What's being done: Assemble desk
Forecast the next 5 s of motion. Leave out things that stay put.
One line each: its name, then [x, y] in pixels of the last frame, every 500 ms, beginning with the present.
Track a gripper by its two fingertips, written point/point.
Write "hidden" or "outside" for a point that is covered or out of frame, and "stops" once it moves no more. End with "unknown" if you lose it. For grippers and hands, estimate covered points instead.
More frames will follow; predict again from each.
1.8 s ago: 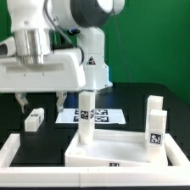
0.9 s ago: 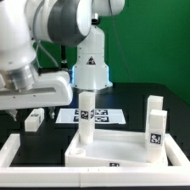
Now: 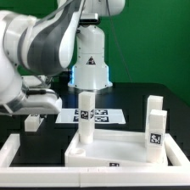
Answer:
white desk leg: [34, 120] [34, 120] [34, 120] [34, 113] [31, 102] [35, 93] [41, 88] [57, 99] [81, 111] [79, 117] [76, 123]
gripper: [17, 116]/[41, 116] [22, 121]/[44, 121] [27, 121]/[38, 121] [27, 121]/[37, 121] [22, 101]/[32, 101] [27, 97]/[39, 97] [31, 85]/[44, 87] [43, 89]/[57, 90] [76, 98]/[89, 98] [71, 106]/[84, 107] [71, 110]/[84, 112]

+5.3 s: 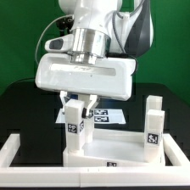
white desk leg: [75, 126] [77, 126] [77, 126] [77, 126] [77, 126] [77, 126] [77, 126] [77, 126] [76, 126] [83, 127] [86, 129]
white desk top with attached legs: [115, 148] [116, 148] [116, 148] [116, 148] [116, 148] [116, 148] [116, 148] [116, 148] [117, 148] [121, 148] [121, 148]
gripper: [69, 114]/[83, 116] [72, 114]/[86, 116] [72, 114]/[85, 116] [65, 113]/[93, 117] [64, 113]/[94, 117] [59, 102]/[90, 106] [60, 106]/[91, 109] [57, 109]/[86, 113] [66, 110]/[77, 113] [76, 110]/[80, 114] [89, 113]/[87, 116]

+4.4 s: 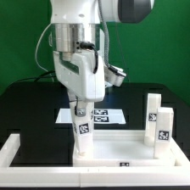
white desk leg: [82, 127] [85, 128] [88, 130] [90, 131] [90, 131] [90, 131] [88, 132] [86, 133] stops
white desk top with attached legs: [121, 148] [121, 148] [122, 149] [122, 149] [122, 149] [122, 149] [125, 152] stops
gripper: [72, 110]/[78, 114] [87, 113]/[85, 116] [85, 111]/[88, 117] [78, 111]/[100, 120] [76, 117]/[108, 121] [85, 118]/[98, 120] [85, 118]/[93, 123] [88, 119]/[85, 123] [86, 118]/[95, 126] [82, 119]/[102, 126] [81, 120]/[97, 123]

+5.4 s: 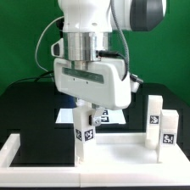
white desk leg: [85, 133] [86, 134] [87, 134] [87, 134] [88, 134] [88, 134] [87, 135] [88, 135] stops
gripper: [85, 120]/[93, 124] [91, 121]/[90, 125] [86, 119]/[96, 126] [76, 116]/[101, 122] [75, 118]/[100, 122] [82, 119]/[92, 123] [86, 120]/[85, 124] [86, 120]/[96, 128] [77, 121]/[105, 126] [80, 123]/[94, 126] [80, 123]/[84, 127]

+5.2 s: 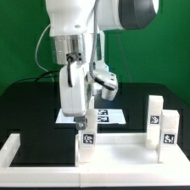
gripper: [83, 122]/[82, 127] [79, 121]/[87, 130] [74, 123]/[100, 130] [70, 125]/[102, 129] [80, 126]/[91, 129] [83, 126]/[84, 131] [85, 125]/[81, 132] [83, 125]/[99, 133] [80, 125]/[109, 129] [82, 126]/[102, 129] [90, 126]/[95, 130]

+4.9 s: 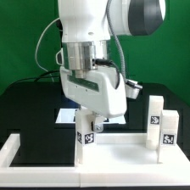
white desk leg: [86, 137] [85, 137] [76, 136] [70, 136] [70, 136] [70, 136] [67, 136] [67, 136] [67, 136] [64, 136] [63, 136]
white desk top with attached legs: [126, 152] [125, 152] [110, 150] [100, 148] stops
gripper: [89, 126]/[96, 130] [95, 128]/[91, 132] [92, 127]/[95, 134] [87, 127]/[103, 134] [92, 114]/[110, 120] [83, 111]/[109, 115] [70, 103]/[101, 102] [53, 109]/[87, 106] [48, 125]/[81, 123] [56, 124]/[72, 124] [62, 123]/[73, 126]

